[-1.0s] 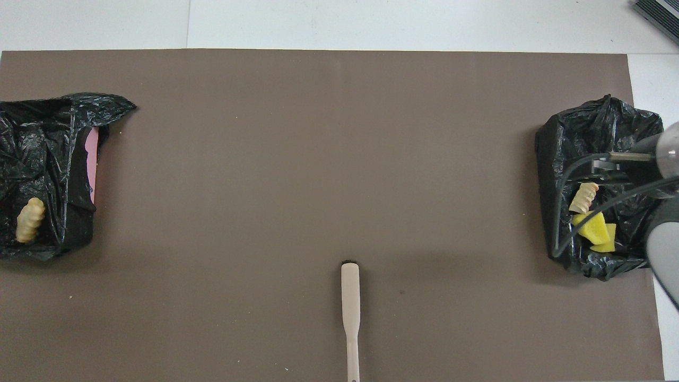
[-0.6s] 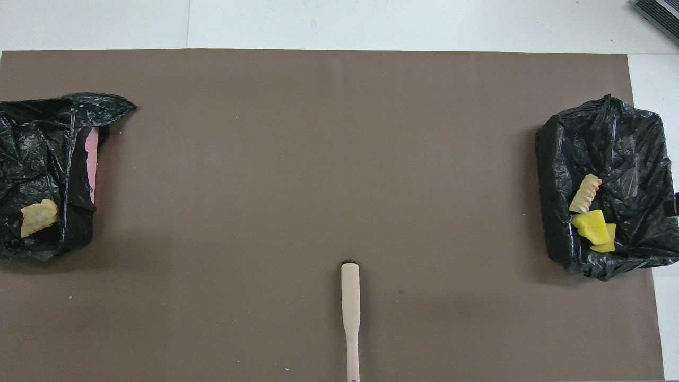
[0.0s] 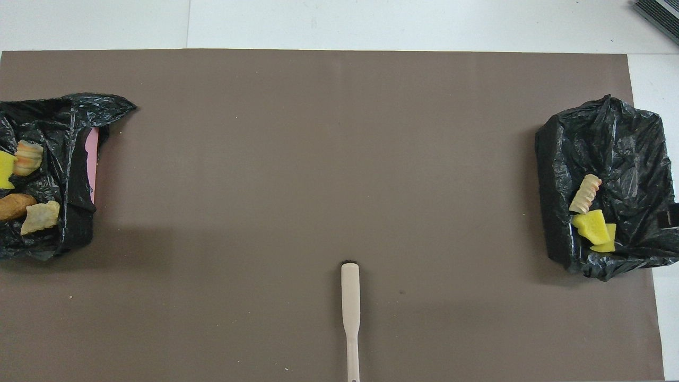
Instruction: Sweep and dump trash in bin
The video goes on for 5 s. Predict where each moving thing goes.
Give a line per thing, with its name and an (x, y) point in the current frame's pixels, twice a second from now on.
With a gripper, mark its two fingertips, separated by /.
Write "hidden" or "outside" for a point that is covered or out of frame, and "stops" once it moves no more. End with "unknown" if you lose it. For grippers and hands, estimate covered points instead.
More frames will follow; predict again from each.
beige dustpan: hidden hidden hidden (79, 170) (150, 170) (263, 157) (324, 143) (339, 139) stops
yellow sponge piece: (4, 170) (1, 154) hidden hidden hidden (1, 154) (1, 154) (1, 154) (1, 154) (1, 154) hidden
robot's left gripper: outside outside outside (3, 205)/outside (140, 214)/(127, 203) (254, 202)/(241, 197) (323, 179)/(309, 177) (348, 172)/(335, 172) (354, 172)/(332, 172) (311, 154)/(266, 152) (181, 173)/(125, 165)

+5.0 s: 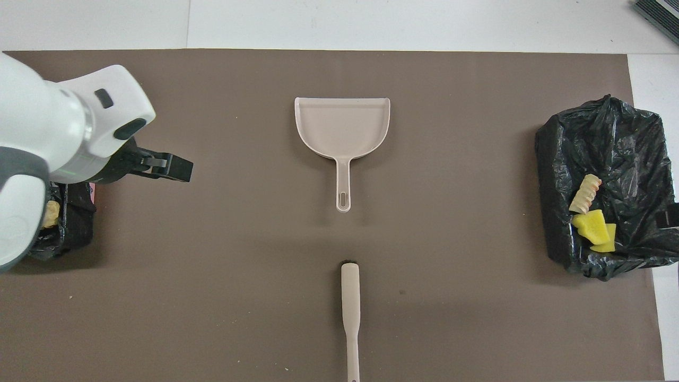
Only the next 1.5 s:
robot's left gripper: (170, 176)/(112, 167) (80, 208)/(16, 197) (60, 204)/outside (55, 187)/outside

